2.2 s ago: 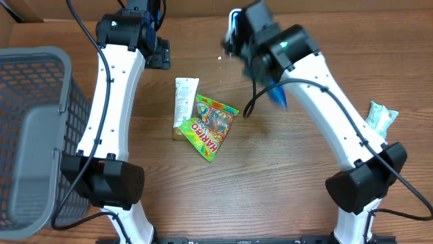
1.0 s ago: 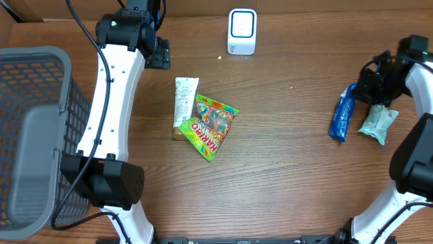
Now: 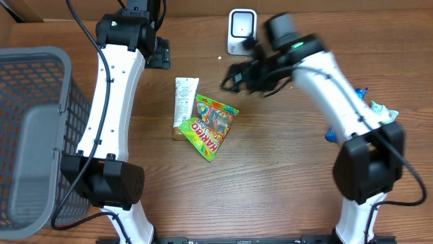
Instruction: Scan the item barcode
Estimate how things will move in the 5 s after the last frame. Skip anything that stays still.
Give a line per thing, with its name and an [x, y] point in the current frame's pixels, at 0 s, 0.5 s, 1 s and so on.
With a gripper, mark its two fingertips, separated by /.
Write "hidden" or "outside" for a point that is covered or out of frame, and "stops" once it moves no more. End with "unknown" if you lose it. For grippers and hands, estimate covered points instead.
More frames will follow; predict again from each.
green Haribo candy bag: [209, 126] [210, 127] [210, 127] [208, 122] [209, 112] [237, 112] [254, 111] [254, 111] [241, 110] [222, 107] [225, 114]
robot's right gripper: [222, 89]/[245, 88] [185, 122]/[213, 111] [192, 132]/[213, 121] [207, 127]/[207, 127] [207, 101]/[207, 101] [233, 114]/[234, 115] [252, 100]/[264, 104] [224, 89]/[254, 85] [254, 97]/[257, 97] [216, 85]/[216, 85] [210, 107]/[210, 107]

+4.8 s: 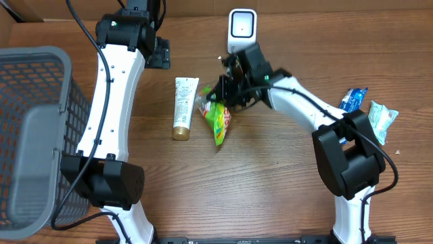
green Haribo candy bag: [214, 114] [241, 113] [249, 118] [254, 121] [258, 123] [258, 123] [256, 126] [284, 123] [306, 121] [305, 123] [304, 124]
robot's right gripper: [208, 100]/[208, 100] [232, 102]/[233, 102] [243, 102]/[243, 102] [237, 103]/[267, 96] [274, 87]/[297, 97] [265, 111]/[277, 121] [271, 117]/[271, 118] [294, 98]/[294, 98] [316, 111]/[316, 111] [281, 121]/[290, 116] [271, 125]/[296, 114]

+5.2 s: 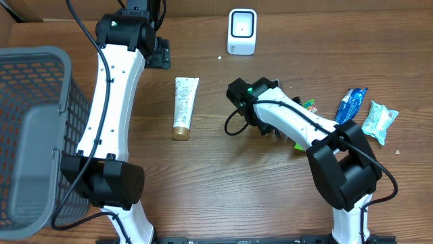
green Haribo candy bag: [303, 125] [309, 129] [311, 135] [293, 133] [274, 123] [254, 113] [257, 86] [260, 58] [264, 25] [261, 15] [262, 22]
robot's right gripper: [279, 124]/[305, 115] [303, 132]/[327, 122] [317, 133]/[318, 132] [252, 107]/[252, 107] [243, 110]/[243, 110] [251, 121]/[251, 121] [269, 106]/[269, 106] [253, 59]/[253, 59] [257, 26]/[258, 26] [255, 21]/[255, 21] [258, 27]/[258, 27]

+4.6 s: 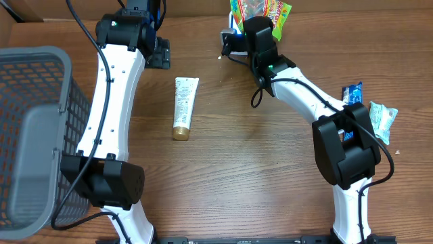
green Haribo candy bag: [260, 14] [262, 24] [264, 24] [257, 34] [274, 57] [330, 94] [363, 116] stops
pale teal packet: [381, 122] [381, 122] [381, 122] [381, 122] [382, 124] [385, 129] [387, 132] stops
robot's left gripper: [119, 54]/[157, 55] [119, 54]/[157, 55] [119, 54]/[157, 55] [119, 54]/[157, 55] [119, 54]/[157, 55] [119, 54]/[157, 55] [119, 54]/[157, 55] [119, 54]/[157, 55] [119, 54]/[157, 55] [122, 55]/[159, 55] [107, 30]/[150, 28]
robot's right gripper: [256, 21]/[256, 21] [260, 28]/[259, 28] [262, 26]/[262, 26] [257, 36]/[256, 36] [301, 62]/[301, 62] [390, 85]/[391, 84] [339, 83]/[377, 81] [244, 62]/[265, 59] [187, 84]/[211, 85] [177, 97]/[200, 99] [182, 99]/[199, 102]

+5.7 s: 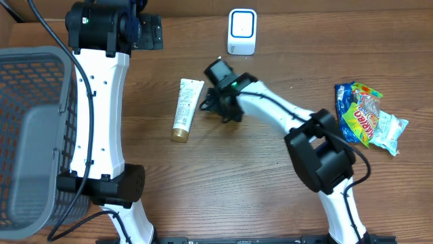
white tube with gold cap: [187, 109] [189, 112] [192, 114] [195, 117] [218, 129] [229, 135] [229, 135] [224, 142] [219, 150] [219, 150] [214, 151]
robot's right gripper: [212, 108]/[232, 115] [186, 84]/[210, 85] [157, 97]/[176, 91] [171, 114]/[188, 109] [223, 108]/[246, 110] [234, 127]/[251, 114] [233, 135]/[242, 115] [224, 151]/[226, 137] [206, 144]/[222, 133] [208, 146]/[222, 138] [211, 140]/[212, 139]

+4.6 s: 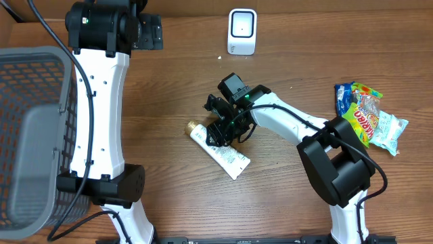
white tube with gold cap: [219, 150] [212, 152] [208, 154] [204, 156] [217, 143] [231, 124] [235, 117] stops
robot's right gripper: [208, 145]/[222, 138] [209, 137]/[209, 137] [185, 151]/[208, 143] [183, 165]/[197, 140] [201, 139]/[213, 127] [221, 108]/[236, 109] [224, 99]/[247, 104] [231, 115]/[259, 114] [234, 119]/[256, 114] [233, 122]/[252, 118] [234, 122]/[251, 118]

